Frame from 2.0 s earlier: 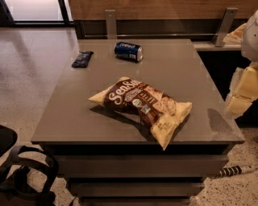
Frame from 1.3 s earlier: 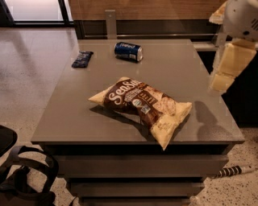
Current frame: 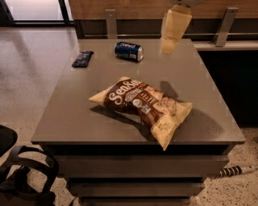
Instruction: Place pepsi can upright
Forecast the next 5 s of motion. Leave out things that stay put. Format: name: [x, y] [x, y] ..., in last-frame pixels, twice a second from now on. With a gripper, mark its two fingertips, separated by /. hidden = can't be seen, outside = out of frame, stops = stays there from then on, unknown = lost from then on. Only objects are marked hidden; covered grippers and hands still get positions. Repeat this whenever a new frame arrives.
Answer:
robot gripper with yellow fingers: [165, 56]/[166, 0] [154, 58]/[153, 2] [142, 59]/[142, 7] [135, 56]/[137, 6] [133, 55]/[135, 7] [130, 55]/[133, 11] [127, 55]/[131, 16] [121, 56]/[126, 19] [116, 56]/[121, 22] [117, 60]/[120, 27] [119, 62]/[122, 29]

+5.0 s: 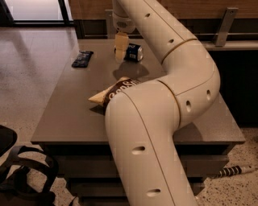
blue pepsi can: [129, 52] [129, 52] [129, 52] [129, 52] [129, 52] [128, 53] [128, 55] [129, 53] [130, 52] [133, 49] [138, 45]
robot gripper with yellow fingers: [119, 62]/[122, 29] [119, 60]/[123, 29] [119, 63]/[123, 33] [120, 64]/[125, 35] [119, 66]/[125, 37] [119, 66]/[125, 42] [121, 63]/[125, 49] [122, 61]/[125, 47] [124, 59]/[127, 46] [127, 56]/[130, 43] [132, 52]/[136, 39]

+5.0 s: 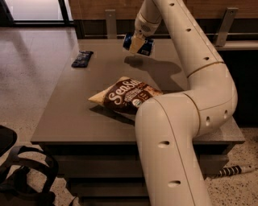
blue pepsi can: [138, 45] [146, 39] [148, 35] [146, 33] [145, 33] [144, 34] [144, 35] [144, 41] [142, 47] [136, 45] [134, 45]
robot gripper with yellow fingers: [132, 52]/[136, 39] [139, 47]/[142, 34] [141, 42]/[143, 30] [138, 39]/[140, 27] [137, 39]/[139, 27] [136, 40]/[139, 28] [135, 41]/[138, 29] [136, 46]/[138, 34] [134, 51]/[135, 39] [128, 49]/[130, 37] [126, 49]/[129, 37]

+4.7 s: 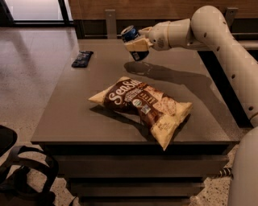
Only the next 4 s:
blue pepsi can: [135, 43] [134, 46] [134, 49] [137, 50] stops
robot gripper with yellow fingers: [127, 47]/[129, 35] [126, 49]/[128, 37] [126, 51]/[128, 40] [129, 51]/[131, 40] [130, 51]/[132, 41] [130, 52]/[132, 41] [130, 52]/[132, 41] [129, 53]/[131, 41] [128, 54]/[131, 41]

